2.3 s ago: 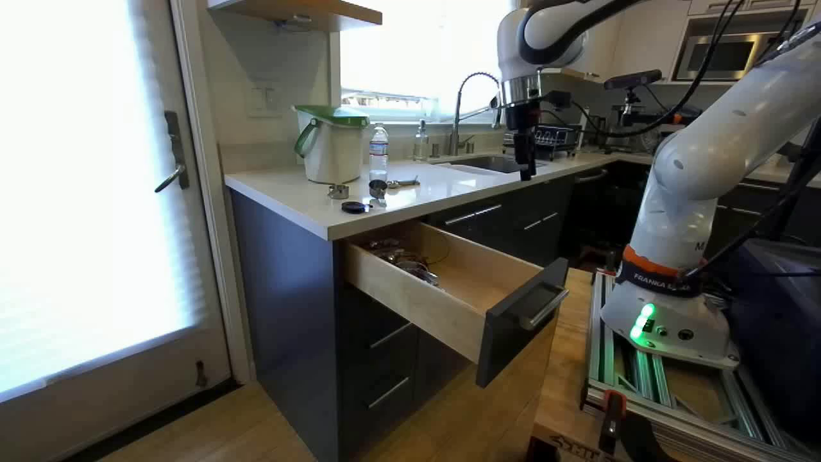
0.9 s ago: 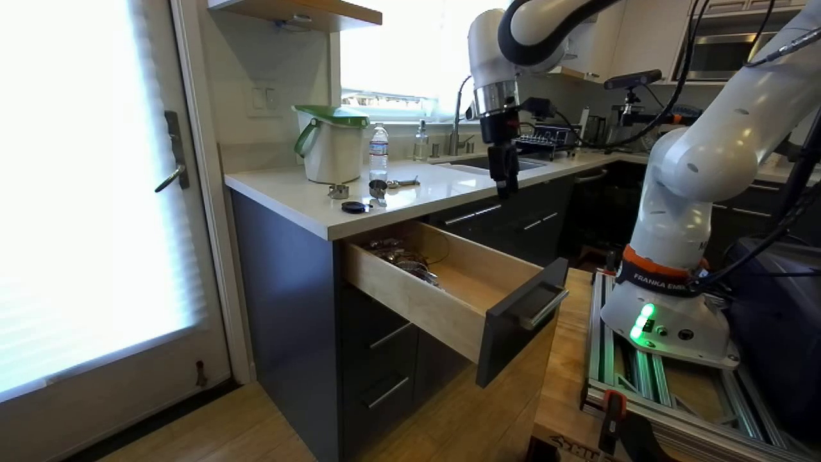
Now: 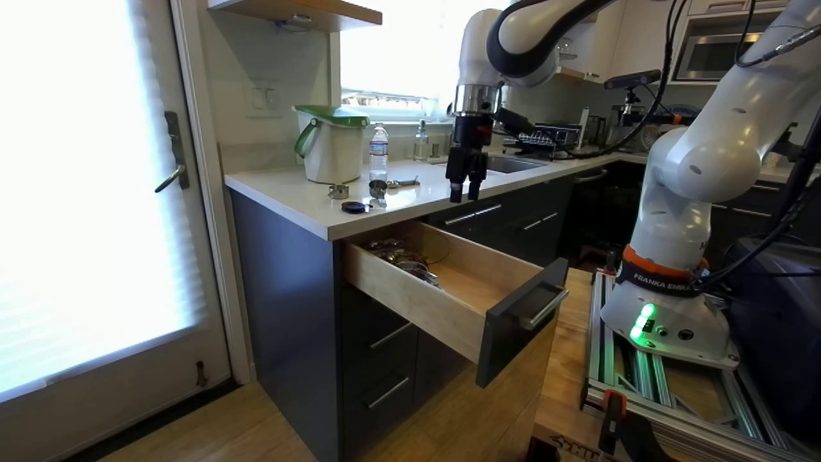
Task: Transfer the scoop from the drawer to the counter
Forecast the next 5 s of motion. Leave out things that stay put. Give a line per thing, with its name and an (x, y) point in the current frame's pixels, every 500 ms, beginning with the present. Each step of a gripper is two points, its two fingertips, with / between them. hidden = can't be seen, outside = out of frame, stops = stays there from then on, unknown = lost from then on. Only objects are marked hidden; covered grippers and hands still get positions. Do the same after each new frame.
metal measuring scoop: (414, 268) (414, 268) (414, 268) (414, 268) (414, 268) (414, 268) (414, 268) (413, 269) (412, 259) (419, 241) (428, 222)
gripper: (472, 200)/(457, 203) (455, 216)/(429, 219) (446, 242)/(418, 245) (444, 257)/(417, 262) (433, 266)/(417, 270) (429, 270)/(415, 273) (427, 272)/(418, 274) (425, 271)/(418, 273) (421, 261)/(414, 262) (423, 250)/(417, 251) (427, 241)/(420, 242)

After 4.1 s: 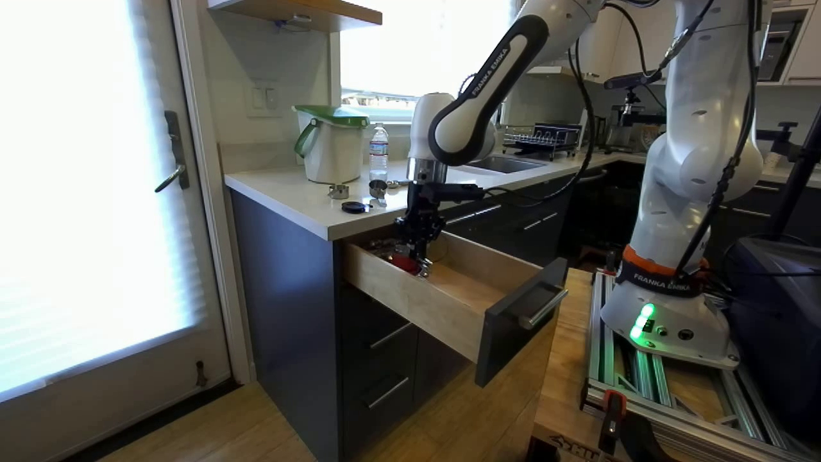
metal measuring scoop: (412, 255) (421, 236) (431, 217) (435, 200) (427, 188) (419, 175) (411, 170) (403, 177) (400, 184) stops
gripper: (421, 257)/(414, 258) (423, 248)/(416, 250) (432, 233)/(425, 234) (450, 191)/(443, 193) (450, 195)/(443, 196) (437, 178)/(430, 179) (418, 168)/(412, 170) (411, 178)/(406, 179) (410, 187)/(405, 188) (407, 188)/(402, 190) (412, 185)/(398, 190)

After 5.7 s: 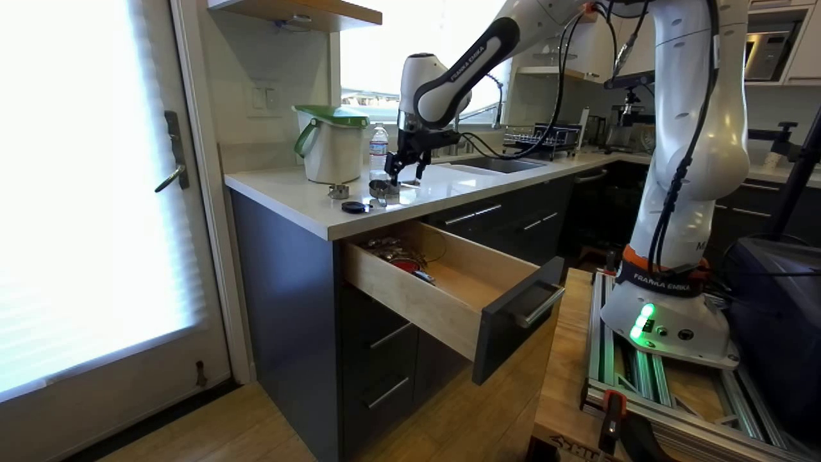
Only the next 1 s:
gripper: (417, 178)/(395, 185) (438, 168)/(413, 173) (456, 139)/(428, 140)

